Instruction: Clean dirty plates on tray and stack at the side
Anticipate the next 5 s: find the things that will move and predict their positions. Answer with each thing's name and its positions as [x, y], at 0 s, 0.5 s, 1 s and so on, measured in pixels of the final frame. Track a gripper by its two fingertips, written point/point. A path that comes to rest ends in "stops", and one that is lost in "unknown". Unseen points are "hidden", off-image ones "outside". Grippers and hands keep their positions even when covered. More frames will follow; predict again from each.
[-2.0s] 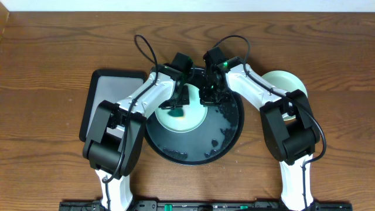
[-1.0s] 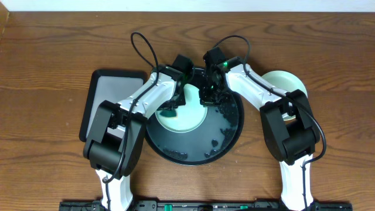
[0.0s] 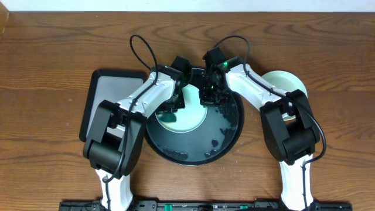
pale green plate: [181, 108] [181, 108] [181, 108] [183, 108] [196, 95] [211, 75] [223, 62] [227, 64] [236, 78] [268, 85] [283, 93]
green and yellow sponge: [169, 111] [186, 107] [183, 114] [167, 92] [157, 77] [157, 77] [157, 77] [157, 77] [157, 77] [155, 77] [142, 80]
robot's left gripper: [166, 112]/[167, 112] [184, 104]/[186, 104] [176, 117]/[177, 117] [166, 82]/[167, 82] [157, 79]/[158, 79] [156, 79]/[158, 79] [156, 79]/[158, 79] [156, 80]/[158, 79] [156, 80]/[158, 79] [155, 80]/[156, 79] [145, 81]/[146, 81]
robot's right gripper: [205, 106]/[205, 106] [205, 106]/[205, 106] [205, 107]/[205, 107] [205, 107]/[205, 107] [224, 82]/[224, 82] [232, 68]/[232, 68] [239, 60]/[239, 60] [240, 62]/[240, 62] [259, 69]/[259, 69] [317, 85]/[317, 85] [310, 94]/[316, 98]

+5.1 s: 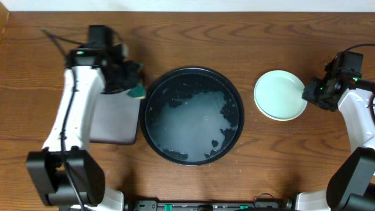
green and yellow sponge: [135, 81] [108, 100] [114, 110] stops
robot's left gripper: [134, 83]/[135, 83] [106, 102]/[108, 101] [96, 108]/[116, 100] [87, 86]/[109, 77] [87, 86]/[109, 77] [87, 86]/[109, 77] [87, 86]/[109, 77] [87, 86]/[109, 77] [87, 86]/[109, 77] [87, 86]/[109, 77] [97, 83]/[121, 81]
robot's right gripper: [305, 93]/[314, 98] [265, 83]/[280, 86] [265, 82]/[281, 85] [273, 46]/[303, 52] [275, 40]/[306, 45] [276, 43]/[309, 42] [279, 90]/[315, 84] [279, 114]/[314, 110] [271, 121]/[303, 118] stops

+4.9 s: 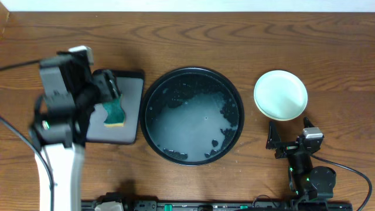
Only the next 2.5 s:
robot's left gripper: [90, 82]/[114, 75] [106, 109]/[131, 112] [104, 121]/[128, 122] stops

